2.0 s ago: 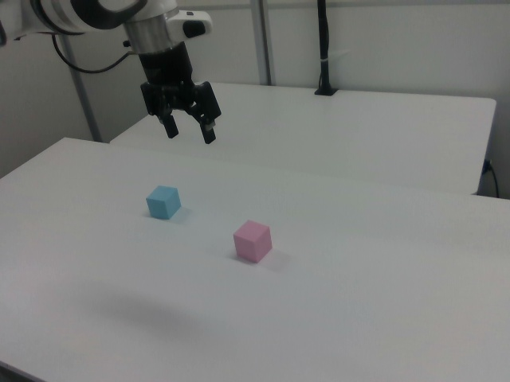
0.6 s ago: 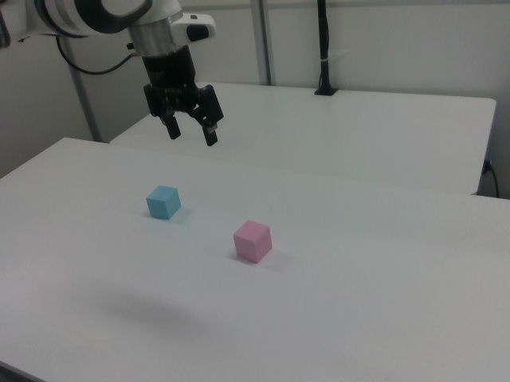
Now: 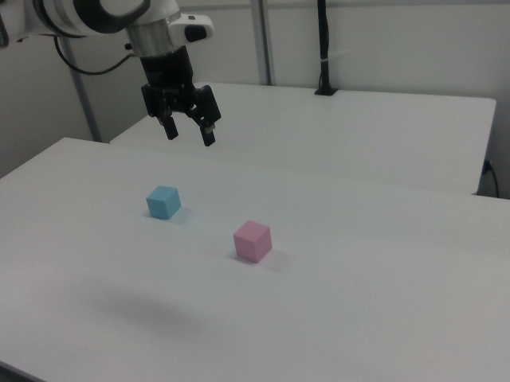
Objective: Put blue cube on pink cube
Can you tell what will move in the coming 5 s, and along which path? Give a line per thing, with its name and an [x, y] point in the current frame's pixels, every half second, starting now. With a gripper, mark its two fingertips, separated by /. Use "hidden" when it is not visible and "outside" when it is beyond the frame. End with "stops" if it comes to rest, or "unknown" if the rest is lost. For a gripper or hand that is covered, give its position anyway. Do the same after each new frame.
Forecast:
gripper: [211, 144]/[177, 138] [210, 144]/[176, 139] [208, 146]/[175, 141] [207, 149]/[173, 144] [207, 151]/[173, 146] [210, 163]/[177, 158] [200, 175]/[170, 168] [176, 188]/[151, 177] [180, 200]/[155, 195] [173, 196]/[147, 192] [164, 198]/[138, 195]

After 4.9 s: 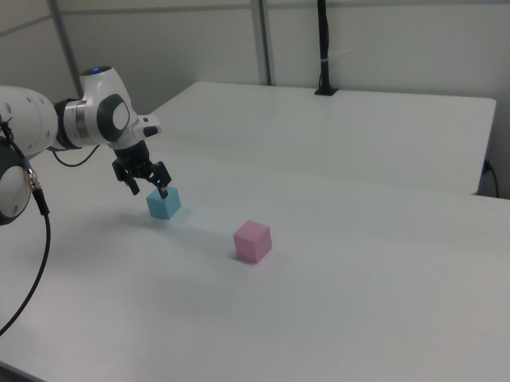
blue cube: [163, 202] [163, 202] [163, 201] [164, 197] [170, 171] [176, 144] [201, 150] [222, 170] [236, 190] [250, 209] [251, 216]
gripper: [165, 197]/[139, 193] [169, 199]/[143, 195] [172, 204]/[147, 202] [170, 199]/[154, 198] [179, 169]/[163, 167] [180, 147]/[164, 144] [202, 149]/[183, 146] [232, 182]/[213, 176] [245, 199]/[228, 193] [257, 215]/[239, 210] [258, 223]/[240, 218]

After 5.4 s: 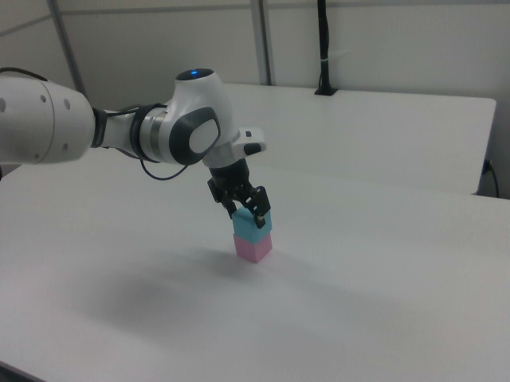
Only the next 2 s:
gripper: [261, 226]/[238, 219] [268, 207]/[240, 196] [252, 161]/[226, 149] [213, 134]/[187, 122] [196, 140]/[161, 133]

